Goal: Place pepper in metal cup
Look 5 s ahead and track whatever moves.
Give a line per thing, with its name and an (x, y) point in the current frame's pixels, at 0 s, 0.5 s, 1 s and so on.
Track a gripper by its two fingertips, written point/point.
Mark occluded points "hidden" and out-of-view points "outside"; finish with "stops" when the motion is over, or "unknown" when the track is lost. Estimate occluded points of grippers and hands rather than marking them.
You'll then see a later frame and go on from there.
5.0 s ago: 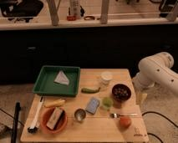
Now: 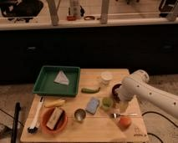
robot's right gripper: (122, 112)/(116, 93) (121, 111)/(116, 92) (112, 107)/(106, 89) (107, 103)/(99, 86) (101, 100)/(94, 83) (99, 98)/(91, 82) (97, 97)/(90, 82) (97, 98)/(90, 83) (97, 98)/(89, 84) (95, 98)/(88, 84) (93, 98)/(88, 88)

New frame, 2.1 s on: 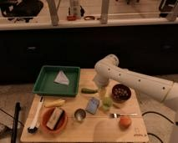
blue sponge: (93, 105) (93, 105) (93, 105) (93, 105) (93, 105) (92, 105) (92, 102) (92, 98) stops
robot's right gripper: (101, 99)/(93, 83) (99, 98)/(91, 82) (97, 97)/(90, 82) (97, 98)/(90, 83) (96, 98)/(89, 84) (95, 98)/(88, 84) (93, 97)/(88, 89) (91, 94)/(90, 93) (91, 93)/(91, 92) (91, 89)/(91, 88) (90, 87)/(89, 86)

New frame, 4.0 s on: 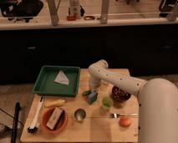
green pepper: (90, 92) (89, 92) (88, 92) (87, 92) (86, 93) (85, 93) (84, 93) (83, 93) (82, 94) (82, 98) (82, 101)
robot's right gripper: (91, 93)/(91, 92) (91, 89)/(91, 88) (90, 87)/(89, 86) (89, 86)/(88, 85) (87, 88)/(86, 87) (85, 90)/(85, 89) (84, 91)/(83, 91) (83, 93)/(82, 92) (83, 96)/(82, 95) (83, 99)/(82, 98) (83, 102)/(82, 101)

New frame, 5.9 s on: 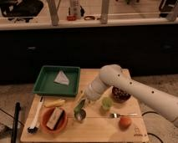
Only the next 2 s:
green pepper: (80, 105) (79, 107) (78, 107) (78, 108) (77, 109)
robot's right gripper: (82, 106)/(81, 105) (80, 107)/(79, 106) (79, 108)/(78, 107) (80, 108)/(79, 107) (79, 109)/(78, 109)

